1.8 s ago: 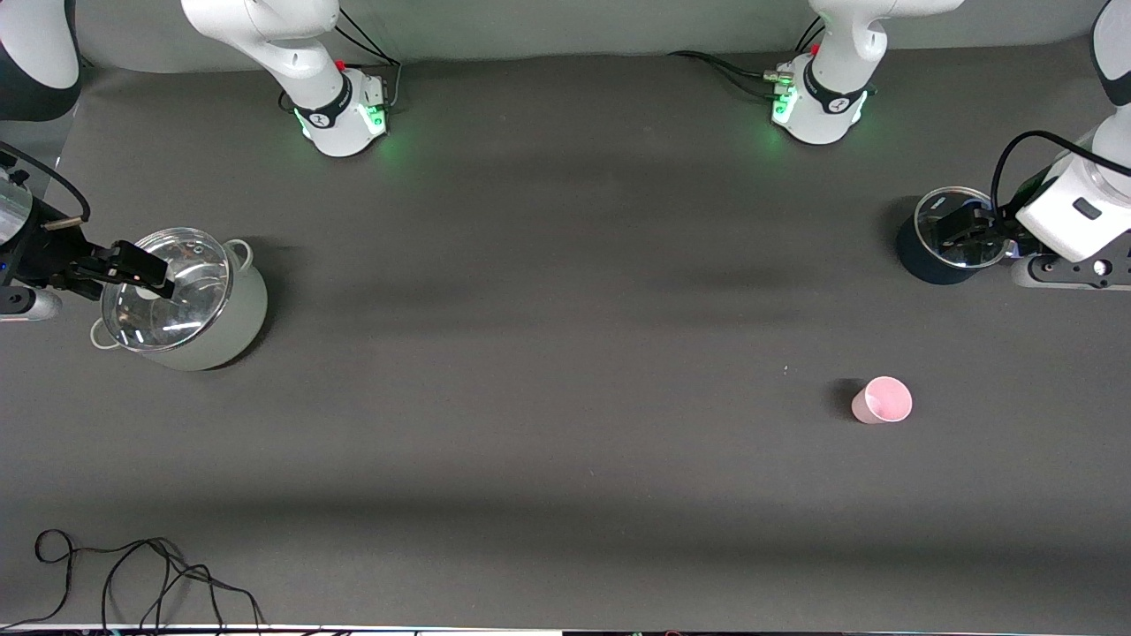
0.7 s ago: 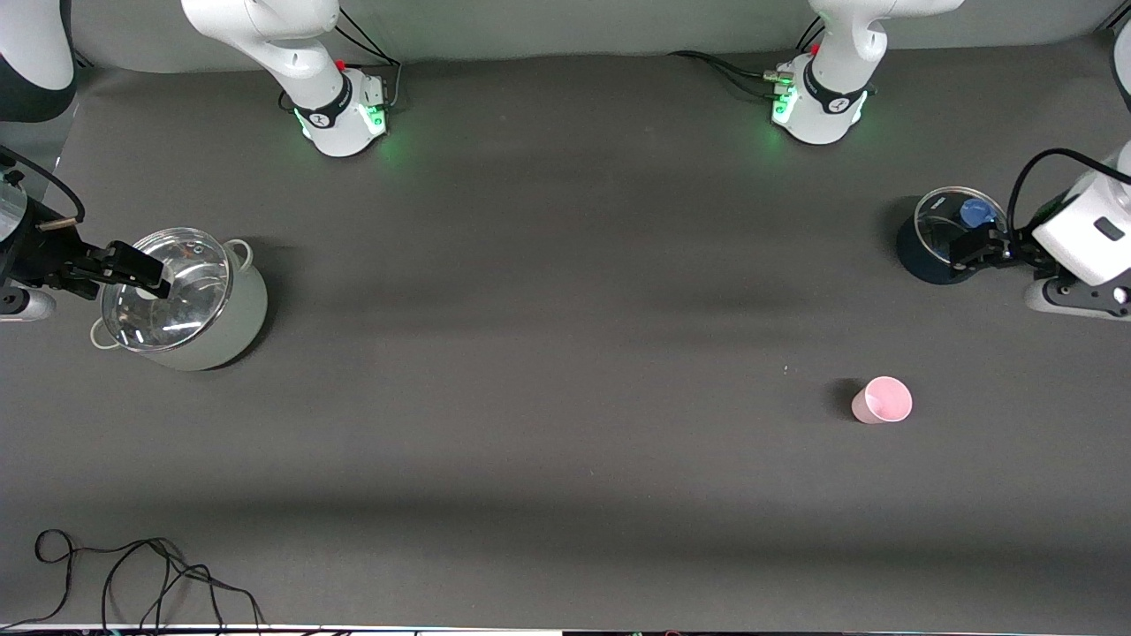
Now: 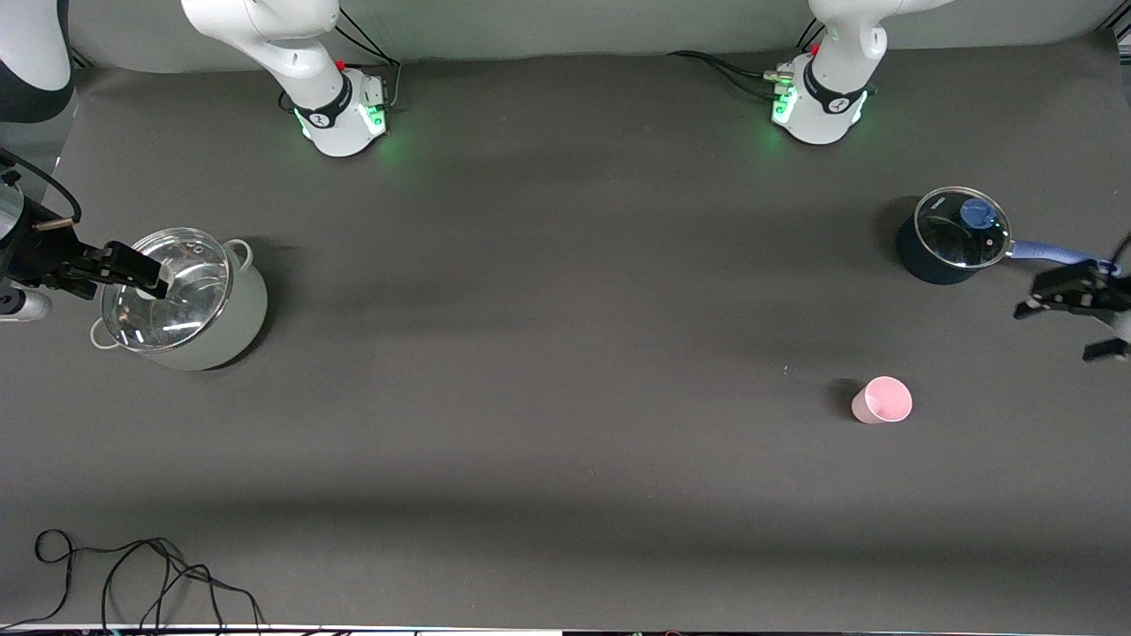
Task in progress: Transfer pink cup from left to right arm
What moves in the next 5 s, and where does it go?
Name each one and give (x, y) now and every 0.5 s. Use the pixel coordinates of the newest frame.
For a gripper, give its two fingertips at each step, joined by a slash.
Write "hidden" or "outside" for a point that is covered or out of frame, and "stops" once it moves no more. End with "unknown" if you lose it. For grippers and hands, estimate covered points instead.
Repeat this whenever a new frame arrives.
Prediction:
pink cup: (882, 401) (882, 401) (882, 401) (882, 401) (882, 401) (882, 401) (882, 401) (883, 399) (875, 417) (796, 425) (657, 353)
robot's left gripper: (1017, 313)/(1081, 352) (1030, 351)/(1069, 402) (1013, 364)/(1040, 417) (958, 359)/(983, 406) (914, 363)/(938, 407) (875, 377)/(898, 421) (851, 387)/(874, 430) (850, 396)/(866, 426) (841, 410)/(858, 442) (761, 421)/(782, 455) (625, 350)/(647, 383)
robot's right gripper: (97, 293)/(163, 293) (95, 293)/(161, 293) (94, 293)/(159, 293) (94, 293)/(159, 293) (94, 293)/(159, 293) (93, 293)/(159, 293) (93, 293)/(158, 293) (94, 292)/(159, 292) (94, 292)/(159, 292) (96, 288)/(161, 288) (139, 272)/(178, 298)

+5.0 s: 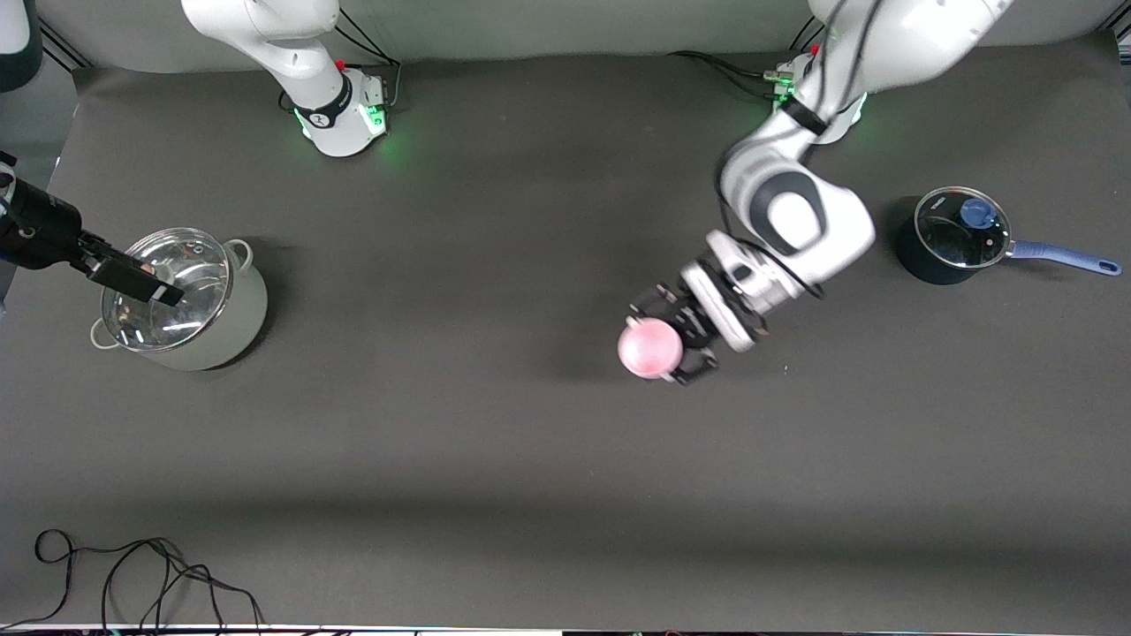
pink cup: (649, 348) (563, 261) (532, 215) (528, 212) (528, 212) (528, 212) (528, 212) (527, 209) (498, 206) (393, 230) (287, 253)
robot's left gripper: (617, 344)/(639, 377) (541, 267)/(563, 302) (508, 220)/(531, 256) (505, 217)/(528, 254) (504, 217)/(528, 253) (504, 217)/(528, 253) (504, 217)/(528, 253) (502, 214)/(526, 251) (497, 208)/(519, 244) (504, 208)/(539, 261) (542, 254)/(581, 302)
robot's right gripper: (143, 270)/(179, 299) (233, 235)/(244, 289) (346, 167)/(363, 225) (431, 142)/(458, 197) (470, 150)/(502, 203) (489, 145)/(526, 194) (493, 152)/(533, 197) (497, 168)/(518, 191) (504, 184)/(505, 185) (419, 203)/(421, 204) (274, 238)/(276, 239)

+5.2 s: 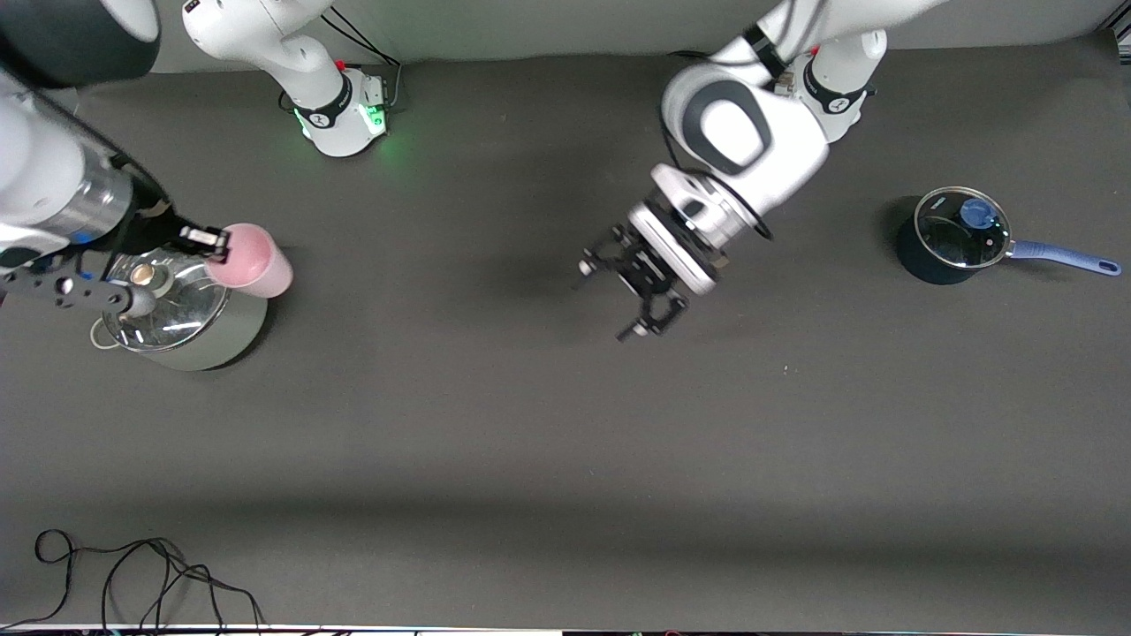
pink cup: (251, 261) (251, 311) (282, 336) (306, 348) stops
robot's left gripper: (572, 288)/(614, 335) (656, 329)/(688, 378) (725, 295)/(738, 348) (850, 252)/(865, 300) (936, 228)/(974, 267) (981, 228)/(1040, 245) (962, 248)/(1033, 252) (950, 253)/(1020, 254) (938, 252)/(1010, 252) stops
robot's right gripper: (224, 255)/(227, 255) (224, 312)/(226, 312) (265, 339)/(267, 339) (287, 346)/(288, 346) (291, 347)/(293, 347) (282, 349)/(299, 352) (243, 347)/(289, 353) (154, 319)/(211, 324) (55, 273)/(121, 281) (65, 276)/(131, 284) (56, 276)/(121, 285)

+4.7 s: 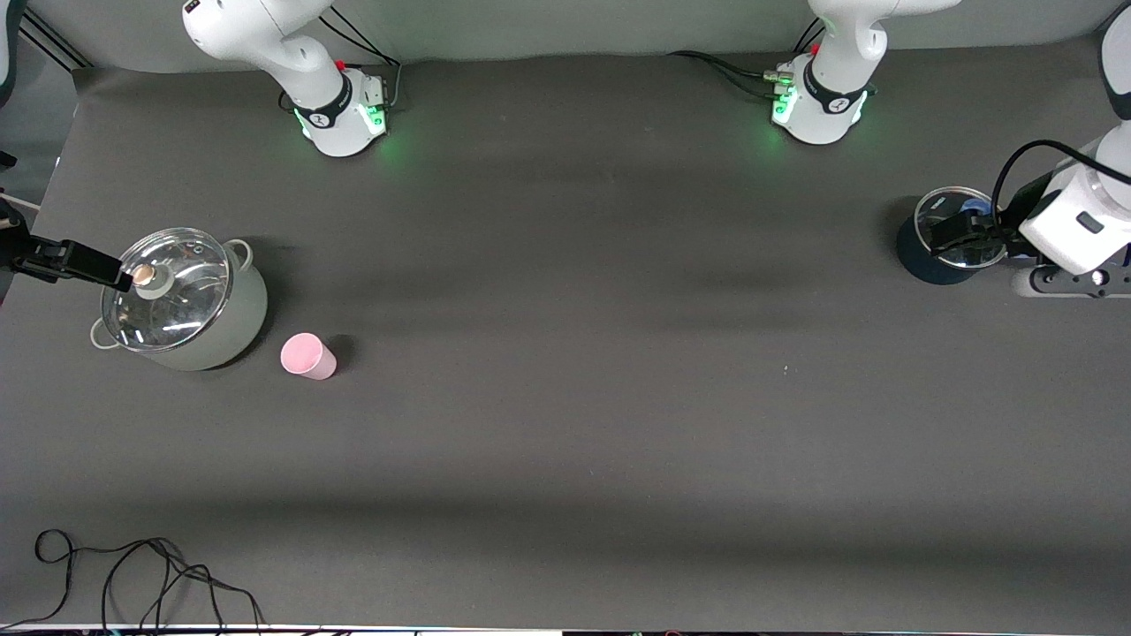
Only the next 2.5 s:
robot's left gripper: (935, 250)/(1005, 250) (942, 249)/(1011, 248) (941, 252)/(1011, 252) (943, 255)/(1012, 254) (948, 263)/(1019, 262) (949, 269)/(1020, 268)

